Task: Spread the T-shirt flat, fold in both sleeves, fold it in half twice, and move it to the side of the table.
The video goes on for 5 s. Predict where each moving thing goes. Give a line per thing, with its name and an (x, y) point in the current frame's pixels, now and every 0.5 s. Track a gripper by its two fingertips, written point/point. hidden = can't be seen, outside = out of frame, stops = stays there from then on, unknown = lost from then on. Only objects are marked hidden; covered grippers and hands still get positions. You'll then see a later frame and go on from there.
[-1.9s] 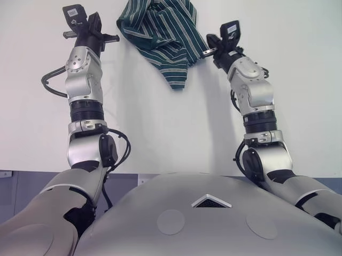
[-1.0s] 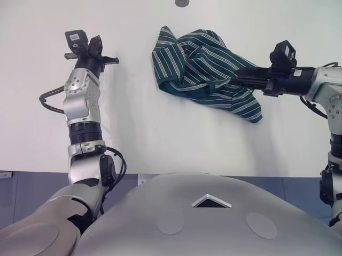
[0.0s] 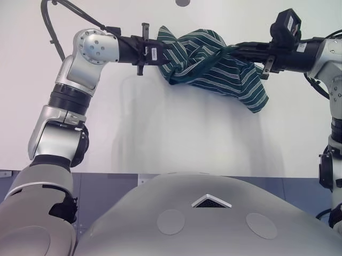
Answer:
green striped T-shirt: (211, 68) (210, 69) (208, 44) (201, 14) (191, 30) (185, 84) (182, 103) (183, 102) (184, 101) (185, 99) (186, 99)
left gripper: (174, 46)/(171, 61) (175, 68)/(174, 74) outside outside outside (134, 101)/(133, 107) (145, 76)/(142, 81) (150, 59)/(148, 62) (144, 63)/(142, 66) (138, 67)/(137, 70) (138, 61)/(136, 65)
right gripper: (231, 47)/(230, 52) (232, 57)/(231, 61) outside outside outside (234, 104)/(233, 109) (225, 76)/(224, 81) (222, 61)/(221, 65) (229, 71)/(229, 75) (236, 81)/(236, 85) (237, 79)/(238, 82)

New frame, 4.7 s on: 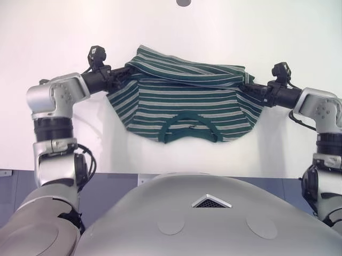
green striped T-shirt: (185, 98) (187, 99) (188, 99) (186, 98) (185, 97) (188, 87) (190, 81) (197, 79) (204, 77) (207, 76) (209, 76)
left gripper: (136, 68)/(135, 72) (139, 57)/(137, 61) (141, 47)/(139, 51) (142, 41)/(140, 44) (143, 34)/(141, 37) (137, 13)/(136, 14) (123, 30)/(124, 32) (111, 67)/(116, 71) (124, 81)/(129, 85) (152, 87)/(153, 90) (174, 88)/(174, 92)
right gripper: (239, 85)/(239, 89) (236, 74)/(238, 78) (233, 69)/(235, 73) (230, 71)/(232, 74) (227, 73)/(228, 76) (234, 31)/(235, 34) (225, 26)/(224, 30) (235, 16)/(235, 19) (245, 14)/(247, 16) (242, 38)/(241, 41) (247, 66)/(243, 70)

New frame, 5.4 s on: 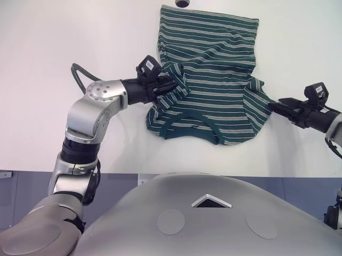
green striped T-shirt: (207, 77) (207, 77) (203, 75) (200, 80) (198, 89) (195, 98) (194, 73) (194, 60) (189, 63) (183, 68) (178, 71)
left gripper: (175, 78)/(178, 85) (171, 73)/(173, 77) (160, 64)/(166, 76) (155, 79)/(162, 91) (155, 108)/(158, 116) (155, 138)/(155, 142) (155, 72)/(154, 76) (178, 54)/(179, 58) (179, 69)/(180, 76) (153, 76)/(153, 85) (139, 86)/(139, 97)
right gripper: (278, 100)/(268, 105) (267, 105)/(265, 108) (232, 104)/(230, 111) (222, 113)/(220, 120) (228, 128)/(228, 134) (235, 144)/(235, 148) (238, 77)/(237, 81) (229, 37)/(228, 41) (224, 50)/(223, 57) (225, 78)/(223, 90) (215, 96)/(215, 112)

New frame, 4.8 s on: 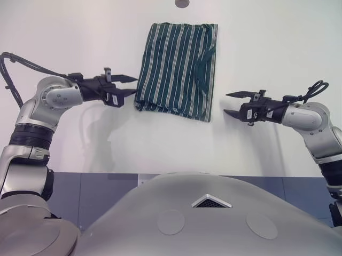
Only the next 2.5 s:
green striped T-shirt: (178, 71) (178, 71) (180, 65) (181, 58) (182, 53) (183, 54)
left gripper: (138, 79)/(137, 91) (141, 95)/(141, 106) (150, 61)/(150, 68) (146, 30)/(145, 34) (126, 18)/(125, 22) (120, 28)/(119, 31)
right gripper: (226, 94)/(223, 110) (200, 98)/(203, 115) (209, 71)/(210, 81) (218, 33)/(217, 36) (209, 19)/(209, 22) (186, 49)/(189, 55)

